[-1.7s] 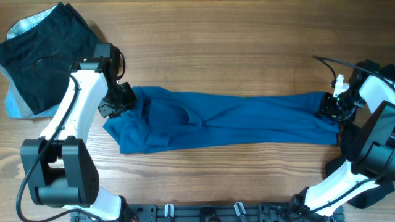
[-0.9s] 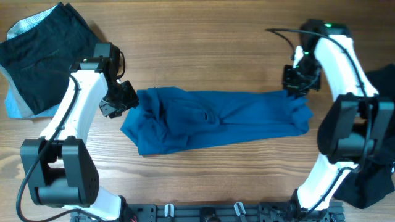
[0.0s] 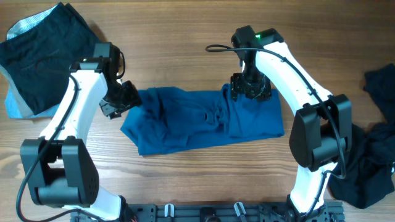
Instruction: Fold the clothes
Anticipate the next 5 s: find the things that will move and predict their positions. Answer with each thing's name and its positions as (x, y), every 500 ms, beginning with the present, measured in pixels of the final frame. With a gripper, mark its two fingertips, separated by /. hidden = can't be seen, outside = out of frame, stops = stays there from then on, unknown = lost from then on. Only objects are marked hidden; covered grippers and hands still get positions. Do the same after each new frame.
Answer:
blue shirt: (202, 119) (207, 118) (186, 111) (199, 118) (219, 127) (223, 130) (227, 133) (225, 133) (214, 125) (210, 112) (209, 113)
robot's left gripper: (122, 115)/(138, 107) (148, 127)/(169, 122) (123, 104)/(124, 104) (219, 99)/(219, 99) (228, 126)/(229, 126) (202, 88)/(226, 95) (187, 101)/(209, 98) (193, 117)/(215, 118) (191, 112)/(213, 112) (160, 98)/(181, 87) (151, 98)/(175, 86)
robot's right gripper: (237, 100)/(257, 101) (239, 99)/(261, 100) (257, 94)/(279, 97) (275, 91)/(297, 96) (269, 90)/(291, 95) (266, 93)/(289, 99) (269, 111)/(292, 120) (266, 141)/(285, 151) (238, 123)/(246, 126) (242, 84)/(257, 87) (199, 106)/(205, 106)

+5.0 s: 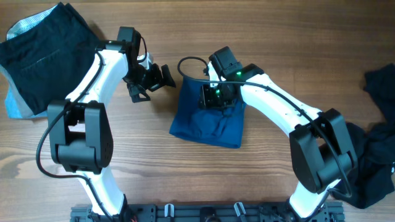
blue shirt: (209, 113) (213, 112) (217, 113) (219, 117) (222, 120) (220, 122) (218, 124) (219, 124) (218, 125) (217, 127) (217, 128)
robot's left gripper: (151, 98)/(175, 86) (151, 98)/(175, 86) (151, 101)/(175, 88) (151, 101)/(175, 88) (153, 99)/(177, 87) (189, 99)/(216, 99) (158, 119)/(186, 112) (159, 119)/(187, 112) (160, 118)/(187, 111) (160, 117)/(187, 111) (161, 114)/(189, 107)
robot's right gripper: (199, 106)/(205, 106) (228, 103)/(231, 103) (246, 135)/(258, 138) (238, 126)/(252, 130) (255, 149)/(256, 149) (251, 140)/(253, 140) (245, 141)/(260, 144) (249, 108)/(268, 109) (246, 125)/(247, 125) (250, 128)/(265, 131) (252, 133)/(252, 133)

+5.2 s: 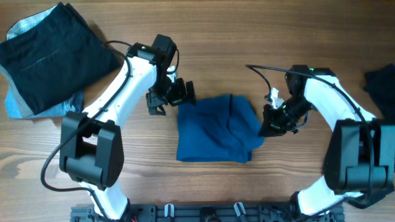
blue shirt: (218, 129) (219, 136) (213, 134) (212, 133) (214, 131) (205, 122) (157, 75) (120, 43) (116, 43) (135, 57) (154, 72)
robot's left gripper: (166, 114)/(195, 106) (173, 139)/(200, 133) (161, 117)/(187, 105) (164, 118)/(190, 112) (159, 142)/(186, 134) (182, 102)/(201, 95) (192, 91)/(193, 91) (70, 12)/(71, 11) (110, 23)/(111, 23) (158, 44)/(159, 43) (124, 60)/(148, 51)
robot's right gripper: (260, 136)/(260, 136) (268, 161)/(268, 161) (265, 129)/(272, 133) (223, 158)/(231, 158) (243, 97)/(249, 98) (251, 104)/(262, 107) (257, 105)/(268, 108) (258, 110)/(270, 112) (258, 110)/(270, 112) (260, 110)/(272, 113) (260, 114)/(273, 117)

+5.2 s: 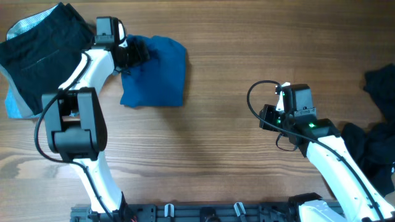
blue shirt: (154, 72) (135, 55) (76, 31) (38, 46) (39, 47) (39, 49) stops
robot's left gripper: (126, 63)/(150, 53) (145, 62)/(147, 62) (22, 7)/(24, 5) outside (34, 59)/(48, 36) (34, 10)/outside (109, 105)/(139, 94) (103, 123)/(136, 115) stops
robot's right gripper: (261, 114)/(273, 117) (261, 114)/(273, 117) (261, 114)/(274, 116) (261, 114)/(274, 117) (261, 118)/(275, 120) (250, 105)/(275, 108) (259, 98)/(289, 103) (272, 118)/(302, 121) (271, 119)/(301, 123) (287, 110)/(321, 109) (279, 115)/(312, 112)

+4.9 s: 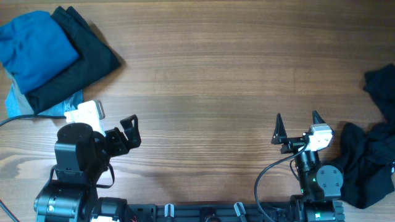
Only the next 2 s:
robot's left gripper: (102, 125)/(135, 117) (101, 126)/(134, 119) (98, 113)/(132, 114) (104, 117)/(136, 119) (104, 117)/(136, 119)

